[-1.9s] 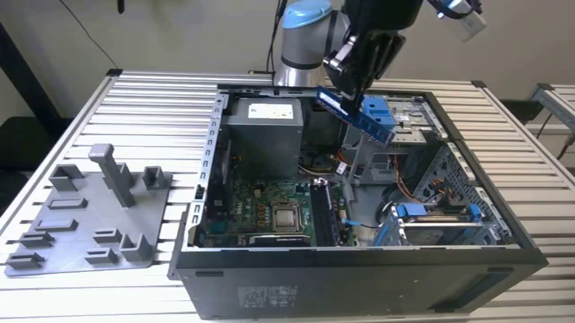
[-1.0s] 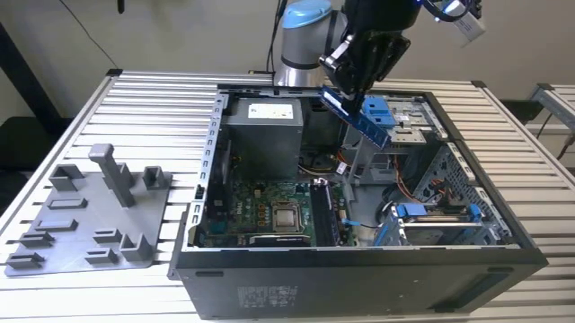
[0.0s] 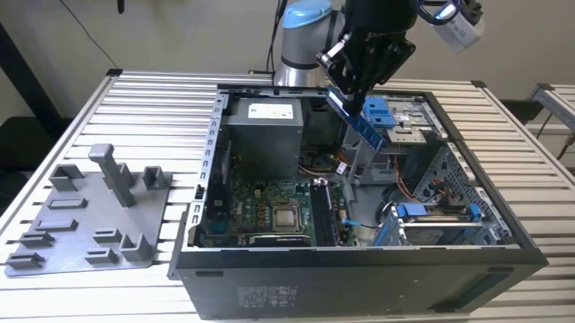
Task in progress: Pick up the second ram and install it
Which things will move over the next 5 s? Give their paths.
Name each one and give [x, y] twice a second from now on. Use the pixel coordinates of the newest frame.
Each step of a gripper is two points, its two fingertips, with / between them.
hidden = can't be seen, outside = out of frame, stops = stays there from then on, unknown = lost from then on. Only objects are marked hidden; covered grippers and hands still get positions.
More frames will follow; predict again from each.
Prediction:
blue RAM stick: [354, 118] [355, 119] [355, 120] [355, 121] [355, 121] [355, 122] [355, 123] [354, 124] [353, 127] [351, 133] [351, 138]
gripper: [352, 108]/[350, 109] [352, 109]/[350, 109] [353, 110]/[351, 110] [353, 110]/[351, 110] [354, 110]/[351, 110] [354, 111]/[352, 111] [354, 112]/[352, 112] [354, 112]/[352, 112] [353, 115]/[351, 115] [352, 120]/[350, 120] [351, 124]/[349, 125]

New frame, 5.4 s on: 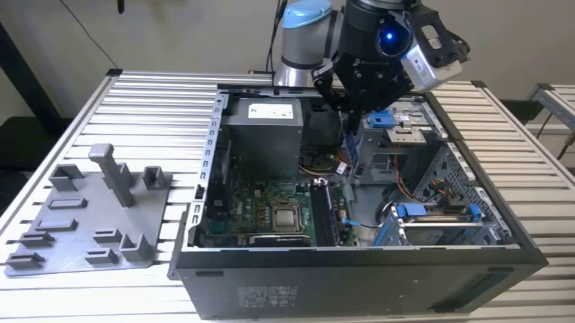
blue RAM stick: [349, 142] [349, 149] [347, 156] [346, 163] [344, 169] [342, 174] [340, 179] [339, 183] [337, 187] [335, 190] [332, 194]
gripper: [351, 127]/[348, 128] [350, 133]/[348, 133] [348, 142]/[346, 142] [347, 148]/[344, 148] [345, 153]/[342, 153] [343, 157]/[341, 157] [340, 161]/[338, 161] [338, 165]/[336, 165] [337, 169]/[335, 169] [336, 173]/[334, 173] [334, 177]/[332, 177]

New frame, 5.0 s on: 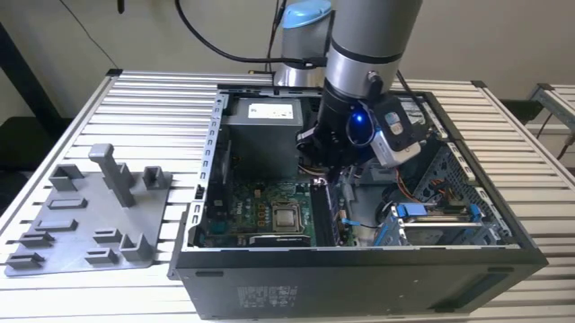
blue RAM stick: [332, 194] [331, 198] [330, 201] [329, 204] [328, 207] [328, 209] [327, 211] stops
gripper: [334, 177]/[332, 177] [332, 180]/[330, 180] [331, 184]/[329, 184] [331, 188]/[328, 188] [330, 191]/[328, 191] [329, 194]/[327, 194] [328, 196]/[326, 196] [328, 196]/[326, 196] [328, 197]/[326, 197] stops

